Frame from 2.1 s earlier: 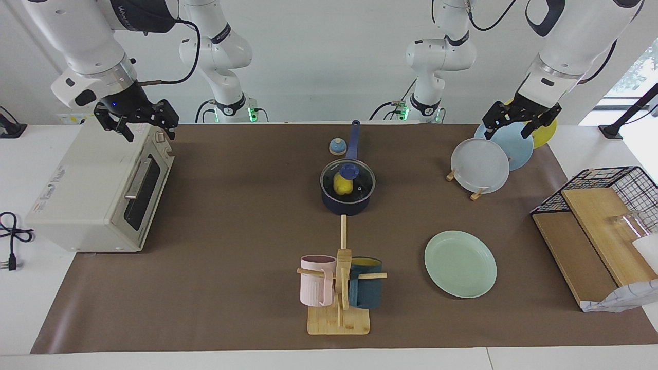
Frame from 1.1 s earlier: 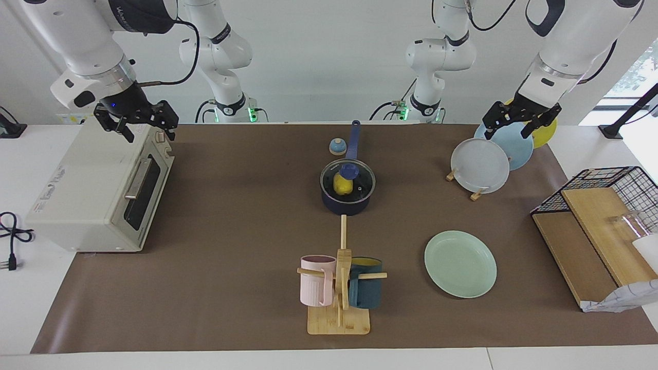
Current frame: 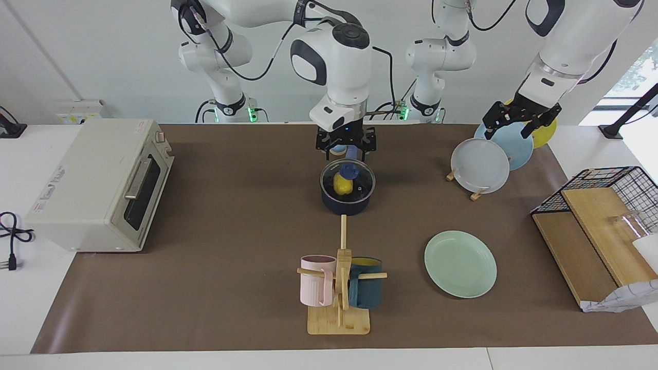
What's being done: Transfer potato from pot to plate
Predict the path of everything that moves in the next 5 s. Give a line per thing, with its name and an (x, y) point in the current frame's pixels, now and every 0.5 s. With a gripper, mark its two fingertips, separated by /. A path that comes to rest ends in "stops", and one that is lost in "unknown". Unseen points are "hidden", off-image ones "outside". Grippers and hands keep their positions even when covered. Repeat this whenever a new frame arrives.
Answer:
glass lid with blue knob: (347, 180) (347, 180) (347, 180) (349, 180) (349, 180) (338, 183) (265, 201) (201, 221) (206, 228) stops
robot's left gripper: (490, 137)/(524, 135) (490, 137)/(524, 135) (490, 137)/(524, 135) (490, 137)/(524, 135) (490, 137)/(524, 135) (490, 137)/(524, 135) (487, 137)/(521, 135) (442, 137)/(475, 134) (353, 163)/(382, 158) (339, 184)/(364, 178) (336, 188)/(361, 181)
robot's right gripper: (328, 158)/(360, 160) (339, 172)/(368, 171) (336, 174)/(365, 173) (339, 175)/(361, 174) (340, 175)/(359, 175) (331, 176)/(351, 175) (245, 196)/(268, 192) (186, 217)/(209, 212) (191, 223)/(213, 218) stops

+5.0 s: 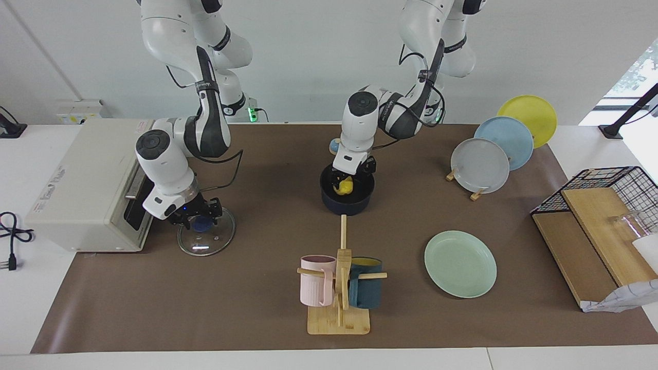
yellow potato: (343, 183) (343, 183) (344, 183) (345, 184) (354, 176) (414, 178) (472, 215) (469, 247) (461, 253) stops
robot's left gripper: (336, 188)/(361, 181) (332, 184)/(356, 177) (331, 187)/(352, 180) (334, 187)/(350, 182) (339, 179)/(356, 174) (403, 168)/(423, 163) (475, 216)/(495, 212) (458, 253)/(476, 249) (454, 254)/(472, 251) (459, 249)/(487, 244) (505, 170)/(536, 165)
robot's right gripper: (190, 227)/(214, 223) (172, 201)/(206, 195) (146, 148)/(184, 145) (143, 148)/(180, 146) (140, 146)/(177, 143) (137, 148)/(174, 146) (132, 148)/(169, 146) stops

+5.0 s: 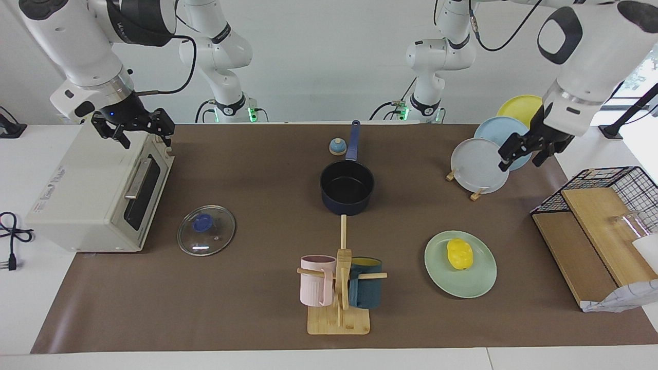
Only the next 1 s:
robot's left gripper: (505, 168)/(536, 164) (494, 128)/(526, 126) (493, 130)/(526, 128)

